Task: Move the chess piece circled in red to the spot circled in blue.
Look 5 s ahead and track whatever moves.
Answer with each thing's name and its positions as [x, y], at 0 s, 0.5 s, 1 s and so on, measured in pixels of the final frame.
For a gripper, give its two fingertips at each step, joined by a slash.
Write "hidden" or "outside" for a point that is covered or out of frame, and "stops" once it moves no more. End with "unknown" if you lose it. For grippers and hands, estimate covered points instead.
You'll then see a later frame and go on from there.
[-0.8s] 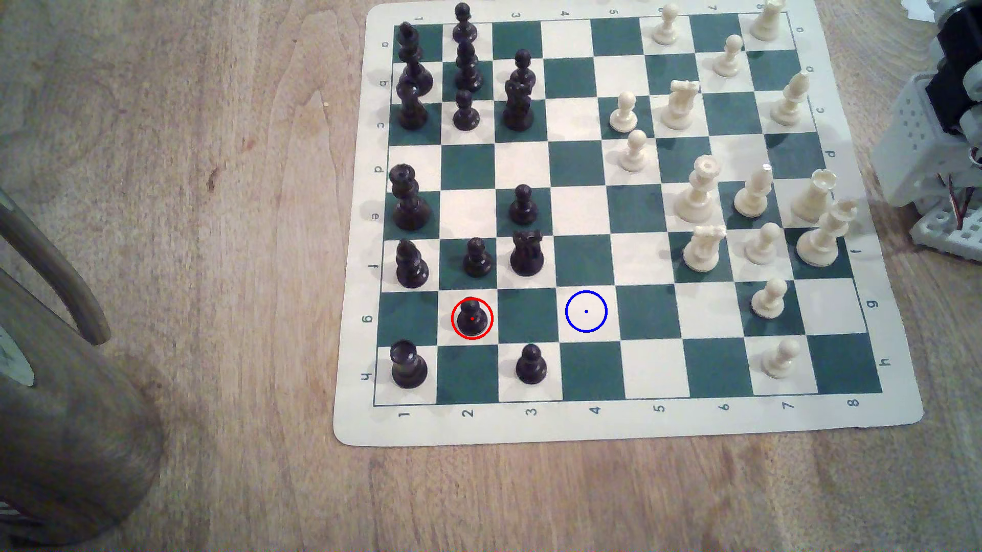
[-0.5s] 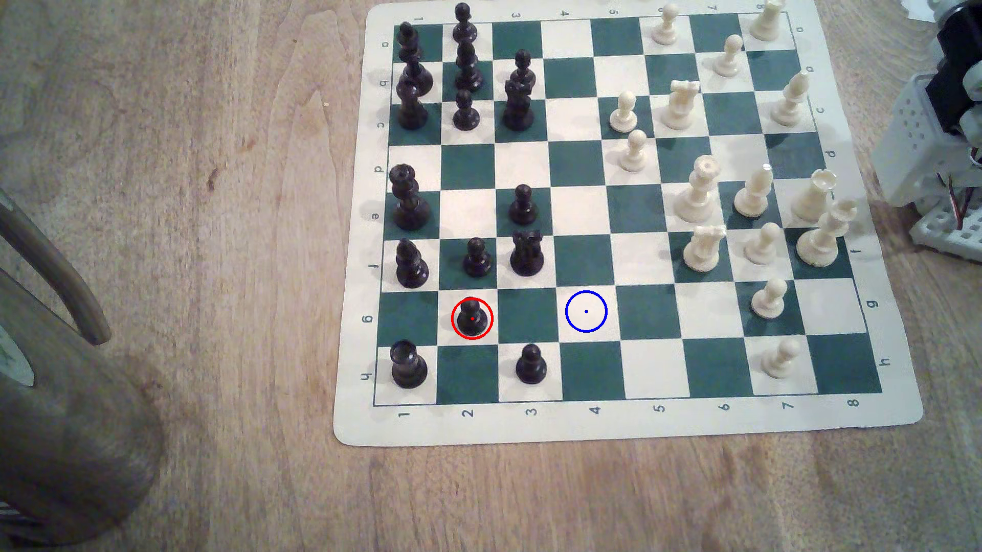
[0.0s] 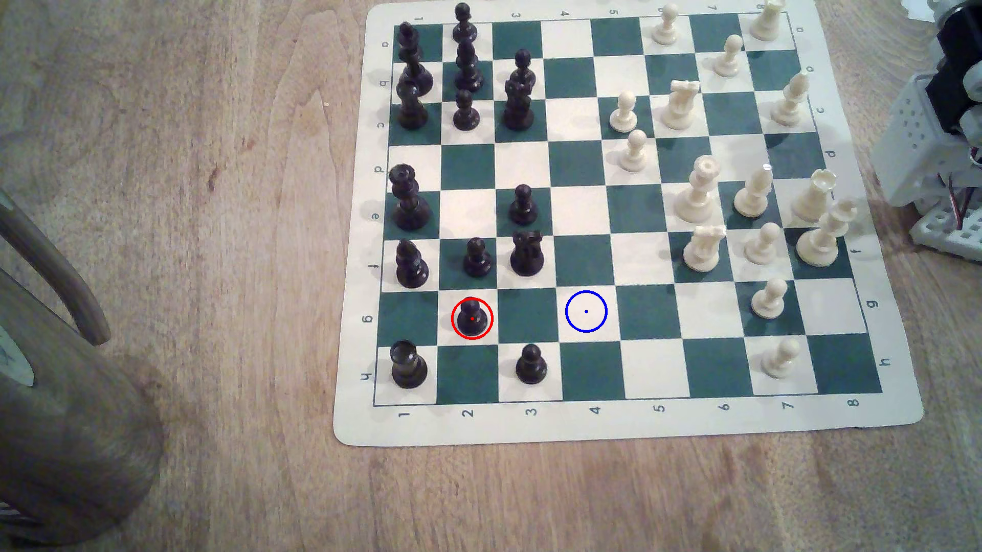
gripper: outside outside outside outside outside [680, 82]/[681, 82] [556, 170]/[556, 170] [465, 250]/[465, 259] [454, 282]/[453, 295] [451, 298]/[450, 311] [461, 309]/[460, 323]

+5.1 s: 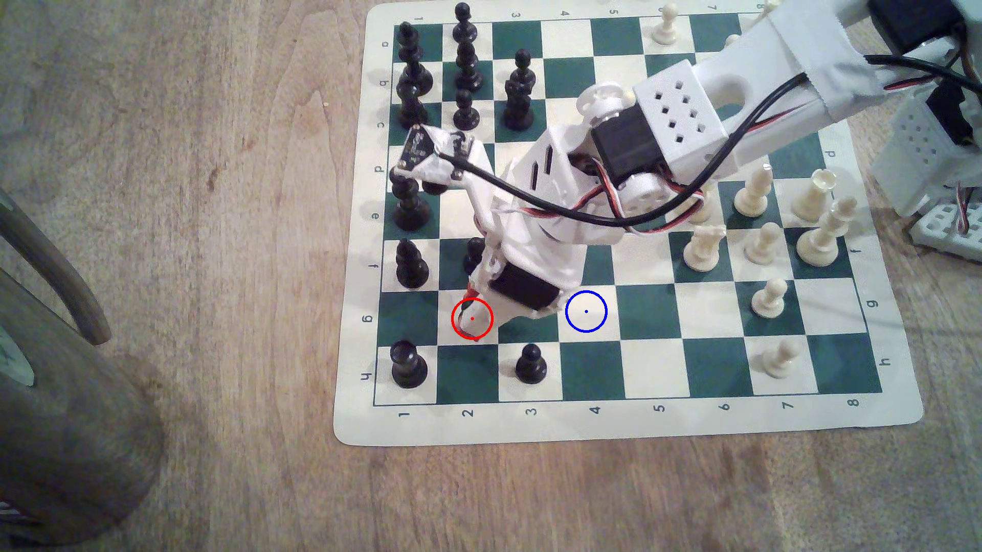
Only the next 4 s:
black chess pawn: [471, 316] [471, 316] [472, 316] [477, 314] [485, 305] [511, 276] [544, 289] [577, 302] [597, 310]
gripper: [463, 315]/[462, 330] [464, 317]/[463, 331] [466, 314]/[465, 329] [460, 312]/[459, 320] [460, 299]/[460, 306] [527, 265]/[528, 272] [588, 295]/[590, 302] [580, 313]/[581, 319] [576, 309]/[577, 315]

